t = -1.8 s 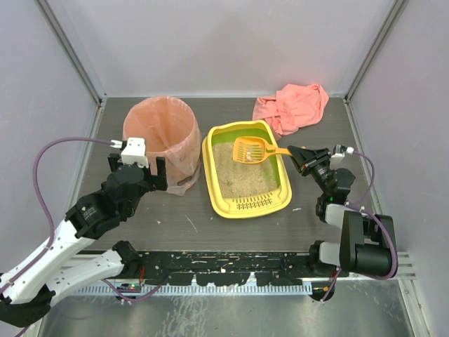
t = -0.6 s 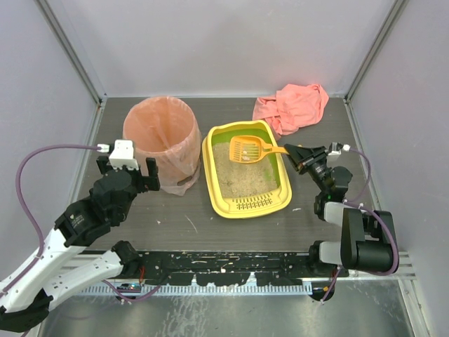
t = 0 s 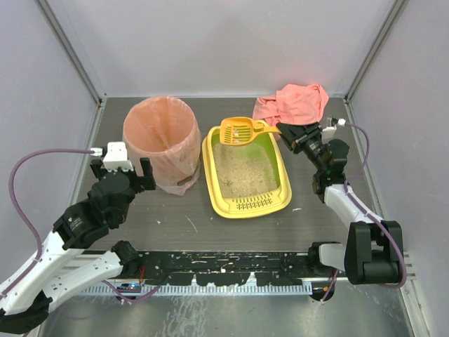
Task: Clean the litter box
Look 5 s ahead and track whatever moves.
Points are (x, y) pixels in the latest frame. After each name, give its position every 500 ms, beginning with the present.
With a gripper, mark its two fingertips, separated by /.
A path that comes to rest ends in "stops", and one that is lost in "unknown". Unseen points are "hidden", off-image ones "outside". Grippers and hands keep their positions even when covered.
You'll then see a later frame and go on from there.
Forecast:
orange slotted litter scoop: (244, 131) (210, 110) (182, 109) (177, 114) (172, 111) (210, 98) (244, 128) (261, 162) (263, 159) (263, 158) (259, 160)
yellow and green litter box: (246, 170) (246, 170) (246, 170) (246, 170) (246, 170) (246, 170) (246, 170) (246, 170) (245, 171) (240, 176) (238, 176)
robot's left gripper: (120, 167)/(150, 165) (109, 172)/(140, 169) (108, 173)/(139, 170) (109, 173)/(140, 170) (110, 173)/(141, 170) (123, 167)/(154, 167) (170, 161)/(196, 165) (202, 162)/(221, 165) (207, 165)/(220, 169) (205, 162)/(209, 163) (201, 165)/(216, 171)
robot's right gripper: (277, 124)/(277, 127) (238, 96)/(238, 99) (209, 88)/(210, 89) (186, 104)/(189, 102) (179, 104)/(182, 100) (227, 90)/(232, 87) (260, 134)/(265, 133) (269, 148)/(273, 148) (276, 147)/(280, 147) (276, 147)/(280, 148) (267, 149)/(272, 149)

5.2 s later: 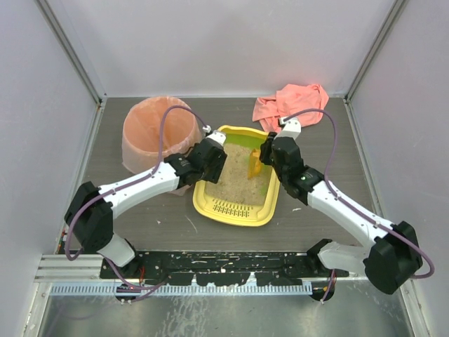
orange slotted litter scoop: (257, 160) (253, 152) (243, 151) (237, 153) (236, 156) (234, 160) (234, 159) (237, 156) (247, 155) (255, 155) (252, 157)
robot's left gripper: (200, 167)/(215, 173) (198, 174)/(209, 178) (199, 174)/(209, 178) (198, 173)/(208, 177) (199, 173)/(208, 177) (197, 170)/(210, 175) (198, 166)/(213, 171) (196, 162)/(214, 167) (199, 160)/(218, 168) (189, 145)/(210, 155) (141, 149)/(169, 155)
robot's right gripper: (264, 146)/(268, 146) (263, 134)/(267, 135) (253, 136)/(257, 137) (243, 146)/(246, 148) (245, 151)/(248, 153) (252, 154)/(254, 156) (253, 152)/(256, 155) (259, 149)/(261, 151) (273, 152)/(274, 154) (287, 154)/(287, 156) (283, 155)/(283, 158)

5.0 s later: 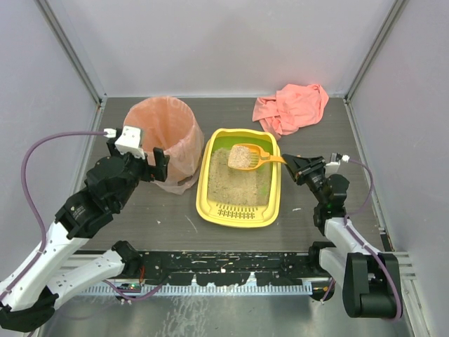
orange slotted litter scoop: (252, 157) (251, 158) (251, 158) (250, 158) (245, 155) (239, 139) (221, 119) (184, 113) (170, 108) (195, 93) (227, 111)
robot's left gripper: (140, 149)/(168, 155) (132, 151)/(161, 155) (130, 152)/(159, 155) (130, 152)/(159, 155) (131, 152)/(159, 155) (130, 152)/(158, 155) (115, 159)/(145, 159) (107, 174)/(136, 171) (106, 178)/(135, 174) (116, 175)/(144, 174) (152, 164)/(174, 167)
robot's right gripper: (283, 155)/(283, 158) (282, 155)/(282, 157) (281, 155)/(281, 157) (282, 153)/(282, 155) (282, 154)/(282, 156) (281, 153)/(281, 155) (261, 113)/(261, 115) (204, 94)/(206, 95) (176, 98)/(179, 94) (196, 86)/(200, 83) (261, 104)/(266, 103)

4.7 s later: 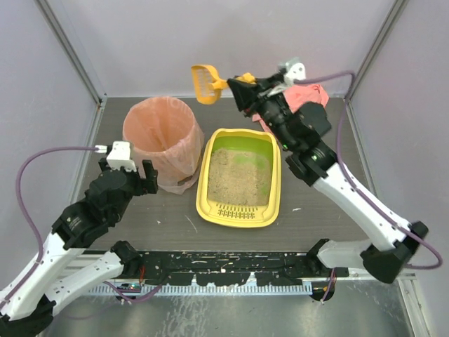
orange slotted litter scoop: (211, 84) (236, 127) (248, 149) (245, 150) (240, 152) (231, 155) (231, 158) (231, 159) (232, 160) (235, 156) (245, 158)
robot's left gripper: (130, 169)/(156, 170) (172, 165)/(189, 169) (191, 172)/(210, 177) (197, 175)/(213, 180) (202, 179)/(212, 183) (203, 180)/(211, 183) (202, 179)/(209, 182) (201, 178)/(210, 181) (200, 176)/(216, 181) (190, 161)/(210, 166) (159, 154)/(182, 160)
robot's right gripper: (230, 79)/(235, 77) (265, 121)/(270, 120) (249, 142)/(254, 142) (253, 133)/(257, 134) (250, 135)/(254, 136) (239, 144)/(242, 145) (244, 152)/(247, 154) (247, 157)/(250, 160) (248, 156)/(251, 158) (257, 155)/(259, 157) (275, 160)/(276, 162)

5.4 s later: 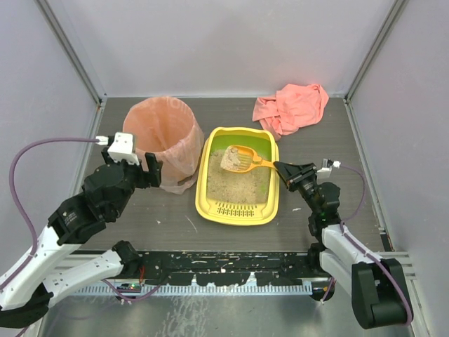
orange slotted litter scoop: (245, 160) (244, 161) (244, 166) (249, 164) (251, 161) (250, 162) (249, 163) (254, 157) (254, 143) (229, 121) (194, 102)
robot's left gripper: (136, 157)/(161, 161) (130, 160)/(155, 162) (129, 166)/(153, 167) (122, 174)/(147, 175) (115, 177)/(140, 177) (119, 174)/(145, 174) (120, 172)/(146, 172) (120, 172)/(148, 171) (122, 169)/(152, 170) (120, 169)/(150, 170) (112, 178)/(142, 176)
robot's right gripper: (276, 162)/(276, 164) (275, 164)/(275, 166) (276, 165)/(276, 168) (282, 165)/(281, 167) (282, 162)/(282, 164) (282, 163)/(282, 165) (281, 163)/(281, 165) (284, 160)/(284, 162) (288, 148)/(288, 150) (266, 115)/(266, 117) (219, 92)/(221, 93)

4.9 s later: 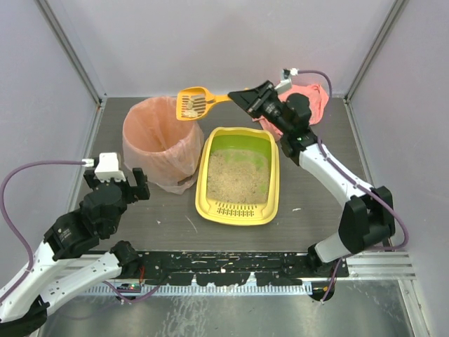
orange slotted litter scoop: (200, 103) (185, 102) (173, 106) (189, 107) (241, 124) (242, 161) (241, 151) (235, 163) (233, 167) (228, 169) (222, 172)
robot's left gripper: (115, 176)/(145, 175) (109, 179)/(139, 176) (111, 179)/(141, 176) (127, 176)/(157, 178) (162, 171)/(187, 178) (186, 173)/(204, 179) (191, 177)/(206, 182) (196, 178)/(207, 181) (196, 181)/(206, 184) stops
robot's right gripper: (230, 94)/(232, 96) (202, 93)/(205, 91) (184, 103)/(186, 99) (200, 103)/(204, 100) (258, 126)/(263, 124) (248, 149)/(252, 149) (249, 139)/(253, 139) (244, 149)/(249, 149) (241, 154)/(246, 154) (235, 157)/(238, 158) (241, 164)/(244, 166)

